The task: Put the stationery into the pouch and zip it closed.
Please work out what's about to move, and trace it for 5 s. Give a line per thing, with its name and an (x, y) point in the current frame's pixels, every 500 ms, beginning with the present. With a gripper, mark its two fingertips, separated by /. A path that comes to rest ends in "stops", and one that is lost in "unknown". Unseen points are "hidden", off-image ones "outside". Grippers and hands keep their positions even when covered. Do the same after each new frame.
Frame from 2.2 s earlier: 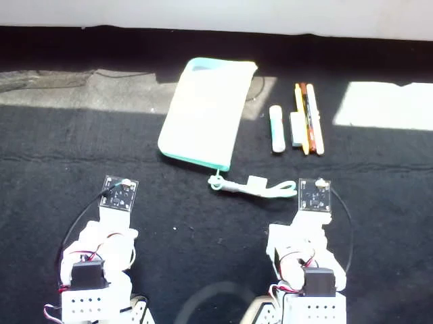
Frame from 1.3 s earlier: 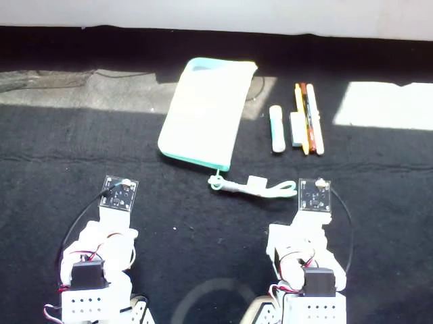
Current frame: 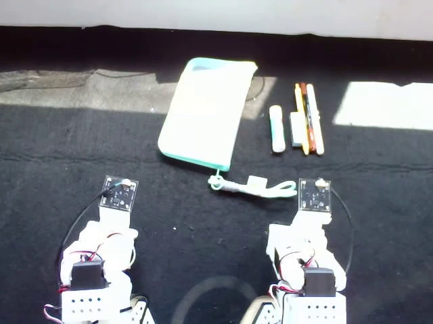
left gripper: (122, 246)/(116, 246) (122, 246)/(116, 246) (122, 246)/(116, 246) (122, 246)/(116, 246) (122, 246)/(116, 246) (123, 234)/(108, 238) (124, 213)/(95, 225) (126, 207)/(89, 220) (127, 210)/(89, 222) stops
right gripper: (294, 247)/(300, 247) (294, 247)/(300, 247) (294, 247)/(300, 247) (294, 247)/(300, 247) (294, 247)/(300, 247) (289, 229)/(295, 229) (281, 200)/(288, 198) (279, 159)/(289, 153) (279, 110)/(294, 97) (260, 137)/(274, 125) (242, 164)/(257, 153)

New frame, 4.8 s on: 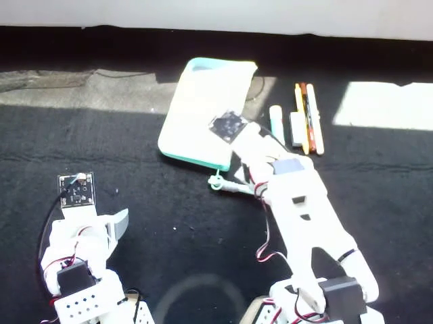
translucent mint zipper pouch: (206, 113) (206, 113) (206, 113) (207, 115) (208, 120) (209, 122) (209, 122) (210, 127) (212, 138) stops
right gripper: (246, 155)/(261, 144) (233, 182)/(248, 171) (228, 192)/(242, 181) (232, 197)/(242, 187) (235, 200)/(241, 193) (236, 200)/(240, 196) (235, 202)/(239, 197) (237, 207)/(241, 203) (241, 217)/(245, 213) (244, 218)/(248, 214) (238, 215)/(242, 211)

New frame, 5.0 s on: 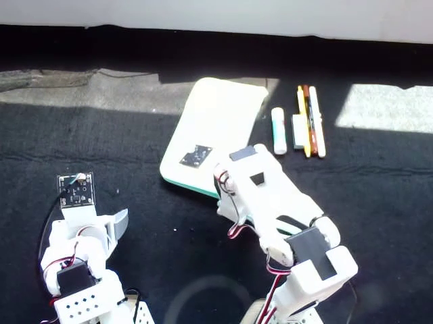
translucent mint zipper pouch: (212, 138) (212, 138) (216, 133) (231, 119) (212, 141) (198, 158) (202, 152) (206, 146) (195, 151) (186, 153) (190, 148)
left gripper: (127, 210)/(89, 222) (127, 210)/(89, 222) (127, 210)/(89, 222) (119, 192)/(80, 206) (138, 162)/(95, 165) (157, 140)/(110, 134) (175, 154)/(128, 145) (192, 167)/(146, 157) (170, 144)/(120, 142) (158, 142)/(109, 141) (177, 170)/(131, 162)
right gripper: (238, 215)/(242, 211) (235, 214)/(239, 209) (248, 197)/(252, 192) (262, 124)/(267, 119) (239, 141)/(244, 137) (219, 152)/(224, 148) (214, 137)/(220, 133) (210, 122)/(215, 118) (204, 138)/(209, 133) (199, 145)/(205, 140) (199, 128)/(205, 123)

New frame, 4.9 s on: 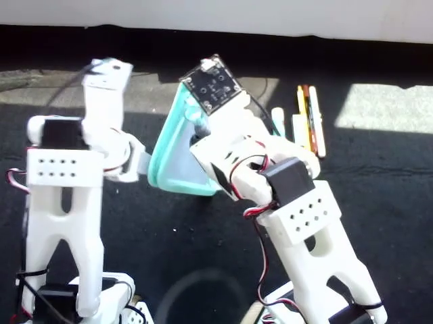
translucent mint zipper pouch: (187, 150) (201, 141) (197, 153) (190, 155) (186, 159) (186, 159) (186, 159) (201, 156) (219, 150) (212, 148) (212, 144)
left gripper: (170, 168)/(124, 161) (204, 180)/(158, 169) (175, 160)/(129, 155) (143, 115)/(87, 122) (190, 74)/(132, 76) (198, 82)/(141, 78) (201, 93)/(148, 85) (184, 91)/(147, 85) (164, 88)/(144, 87) (183, 129)/(161, 125) (197, 168)/(175, 162)
right gripper: (200, 130)/(205, 125) (198, 122)/(203, 117) (197, 126)/(202, 121) (199, 135)/(204, 130) (201, 142)/(206, 138) (201, 142)/(206, 138) (202, 145)/(208, 141) (221, 139)/(226, 134) (241, 130)/(247, 125) (226, 119)/(232, 114) (216, 95)/(222, 91)

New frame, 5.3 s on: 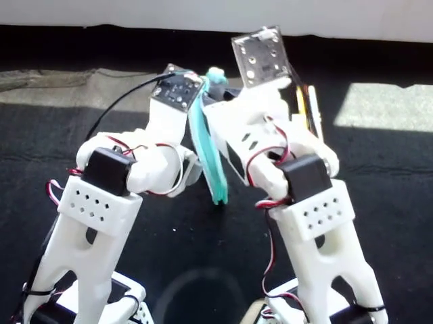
translucent mint zipper pouch: (210, 146) (217, 148) (212, 152) (207, 165) (207, 166) (208, 163) (206, 165) (208, 163) (223, 155) (227, 142) (218, 134)
left gripper: (202, 167)/(181, 162) (203, 170)/(183, 167) (149, 149)/(126, 147) (159, 119)/(131, 116) (174, 111)/(147, 107) (187, 108)/(161, 104) (185, 105)/(158, 102) (196, 114)/(179, 111) (183, 116)/(176, 114) (184, 112)/(179, 110) (171, 107)/(167, 105)
right gripper: (212, 94)/(220, 90) (201, 102)/(208, 99) (198, 110)/(205, 106) (199, 126)/(206, 122) (200, 130)/(207, 126) (200, 132)/(208, 128) (199, 134)/(206, 130) (200, 132)/(208, 128) (207, 123)/(214, 119) (212, 112)/(219, 107) (230, 113)/(239, 107)

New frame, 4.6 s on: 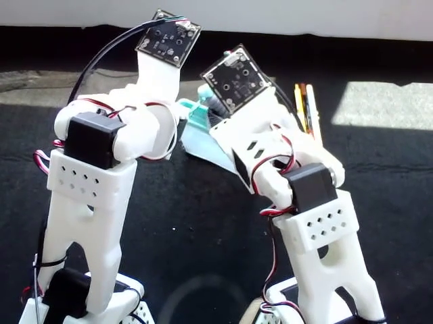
translucent mint zipper pouch: (227, 139) (216, 133) (206, 126) (193, 155) (191, 150) (201, 157) (209, 167) (216, 177) (223, 186) (225, 188) (230, 187)
left gripper: (185, 111)/(180, 109) (168, 106)/(163, 104) (151, 101)/(147, 100) (154, 110)/(149, 108) (165, 115)/(160, 113) (174, 129)/(165, 126) (168, 147)/(158, 142) (160, 165)/(147, 158) (151, 183)/(137, 174) (153, 199)/(140, 189) (162, 194)/(149, 184)
right gripper: (213, 109)/(220, 104) (234, 114)/(243, 108) (255, 118)/(267, 112) (285, 127)/(317, 125) (251, 146)/(286, 137) (261, 161)/(291, 156) (275, 168)/(303, 165) (285, 172)/(313, 171) (295, 177)/(323, 176) stops

